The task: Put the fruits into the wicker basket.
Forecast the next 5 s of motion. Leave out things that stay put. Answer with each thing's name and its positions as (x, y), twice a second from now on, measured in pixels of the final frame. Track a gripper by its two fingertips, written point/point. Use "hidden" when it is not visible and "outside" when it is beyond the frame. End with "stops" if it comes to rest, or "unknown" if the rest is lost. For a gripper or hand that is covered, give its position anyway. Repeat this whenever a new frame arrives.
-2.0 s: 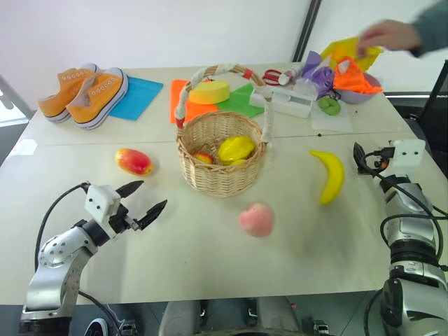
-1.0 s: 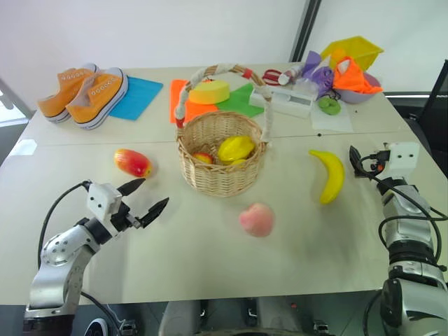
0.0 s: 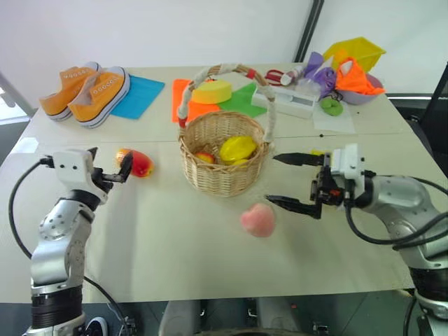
red-yellow mango: (134, 162) (134, 161) (137, 160) (139, 158) (148, 143) (177, 139) (213, 143) (222, 156) (224, 157) (224, 157) (220, 158)
pink peach: (258, 220) (258, 220) (258, 220) (258, 220) (258, 220) (262, 221) (260, 220) (260, 220) (261, 220) (261, 216) (222, 130)
left gripper: (97, 147)/(131, 150) (109, 149)/(143, 152) (121, 152)/(152, 154) (127, 155)/(155, 158) (134, 144)/(159, 146) (160, 139)/(183, 150) (194, 130)/(219, 144) (194, 140)/(217, 162) (161, 196)/(174, 236) (161, 202)/(176, 241) (146, 160)/(169, 188)
right gripper: (265, 197)/(272, 158) (254, 194)/(261, 153) (249, 191)/(257, 150) (249, 189)/(257, 148) (249, 185)/(258, 145) (253, 181)/(263, 142) (257, 185)/(267, 148) (259, 200)/(267, 163) (255, 232)/(255, 195) (254, 232)/(255, 201) (207, 144)/(222, 112)

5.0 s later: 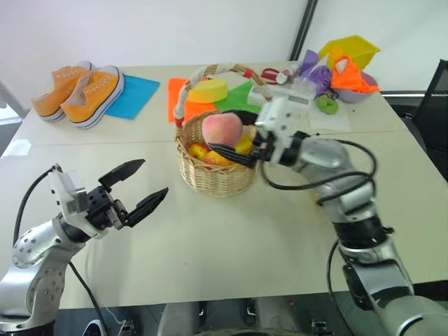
red-yellow mango: (220, 158) (220, 158) (220, 158) (220, 158) (220, 158) (219, 158) (215, 158) (212, 156) (212, 156) (232, 157) (277, 157)
pink peach: (222, 130) (214, 132) (212, 132) (211, 133) (210, 134) (209, 134) (206, 135) (204, 135) (204, 135) (220, 136) (259, 136)
yellow banana: (333, 175) (333, 175) (335, 170) (338, 164) (338, 134) (246, 146) (210, 132) (215, 140) (216, 140) (236, 141) (280, 143)
wicker basket: (223, 144) (223, 144) (223, 144) (223, 144) (223, 144) (222, 144) (218, 143) (217, 142) (217, 143) (237, 143) (281, 143)
left gripper: (146, 160)/(169, 188) (159, 166)/(181, 195) (172, 174)/(189, 207) (179, 181)/(194, 218) (177, 179)/(193, 214) (148, 157)/(172, 185) (139, 152)/(165, 178) (141, 153)/(167, 180) (144, 157)/(168, 184) (146, 158)/(169, 185) (157, 158)/(179, 185)
right gripper: (207, 144)/(222, 112) (238, 155)/(255, 121) (286, 165)/(304, 143) (317, 163)/(336, 152) (334, 140)/(353, 133) (243, 153)/(260, 137) (205, 137)/(219, 119) (212, 151)/(232, 122) (252, 145)/(274, 128) (268, 113)/(287, 106) (315, 109)/(337, 106)

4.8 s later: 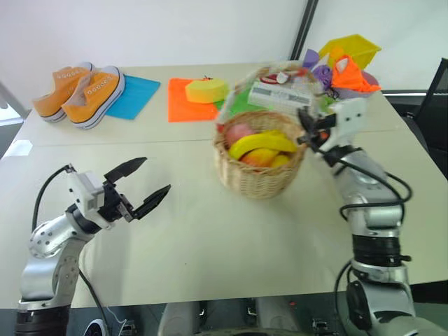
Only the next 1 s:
red-yellow mango: (259, 158) (303, 155) (347, 153)
pink peach: (241, 137) (287, 135) (332, 133)
yellow banana: (262, 144) (306, 143) (350, 142)
wicker basket: (263, 144) (308, 143) (352, 142)
left gripper: (147, 158)/(171, 185) (171, 158)/(192, 186) (195, 158)/(213, 187)
right gripper: (299, 109)/(313, 105) (338, 109)/(372, 108) (378, 109)/(432, 111)

